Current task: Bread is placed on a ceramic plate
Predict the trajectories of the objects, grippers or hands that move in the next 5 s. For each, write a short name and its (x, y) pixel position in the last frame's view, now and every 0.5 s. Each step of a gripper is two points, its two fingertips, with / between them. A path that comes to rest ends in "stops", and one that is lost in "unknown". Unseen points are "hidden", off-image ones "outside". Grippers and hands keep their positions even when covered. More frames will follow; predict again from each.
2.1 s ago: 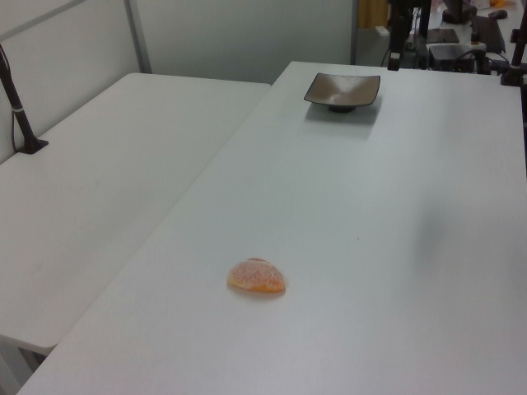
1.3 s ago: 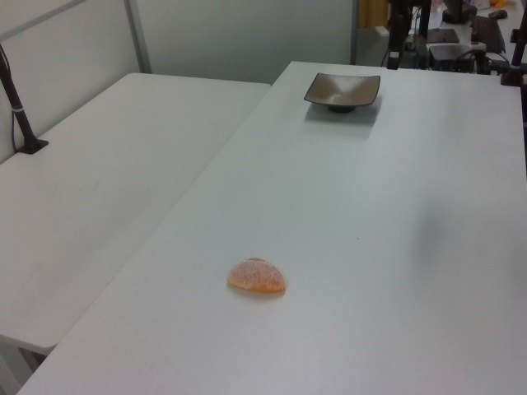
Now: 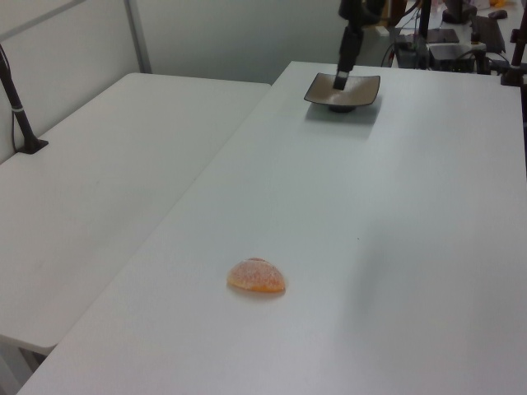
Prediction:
golden bread: (256, 276) (256, 276) (256, 276) (256, 276) (256, 276) (256, 276) (256, 276) (255, 276) (248, 256) (258, 201) (289, 136)
gripper: (341, 74)/(338, 90) (293, 101)/(284, 119) (270, 143)/(256, 163) (258, 184)/(243, 209) (255, 226)/(240, 255) (257, 250)/(244, 280) (260, 262)/(248, 292) (256, 272)/(249, 288) (248, 263)/(245, 270) (252, 202)/(248, 207) (289, 136)/(285, 140)

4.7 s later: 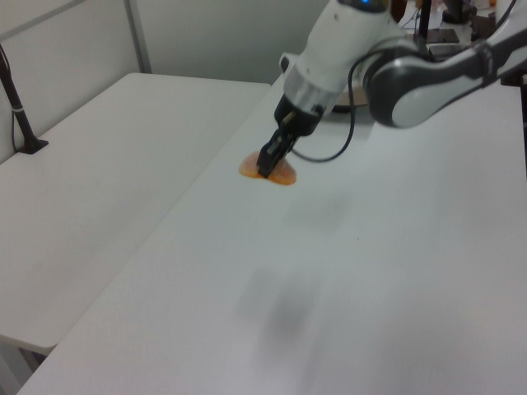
golden bread: (268, 169) (307, 108) (338, 69) (350, 56) (347, 58) (345, 68) (348, 74) (347, 87) (346, 91) stops
gripper: (267, 172)/(263, 176) (310, 106)/(306, 110) (338, 72)/(337, 75) (353, 61)/(352, 64) (346, 65)/(344, 68) (344, 70)/(343, 74) (348, 76)/(347, 79) (347, 89)/(346, 93) (347, 90)/(344, 98) (349, 85)/(344, 101) (349, 74)/(341, 93)

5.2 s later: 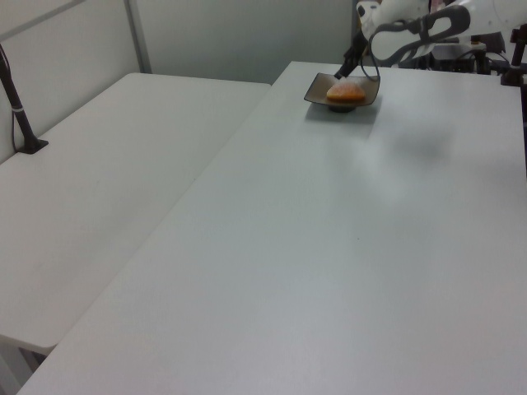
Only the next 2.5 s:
gripper: (347, 56)/(339, 75) (359, 16)/(350, 32) outside/(391, 6) (428, 21)/(412, 26) (409, 51)/(400, 63) unknown

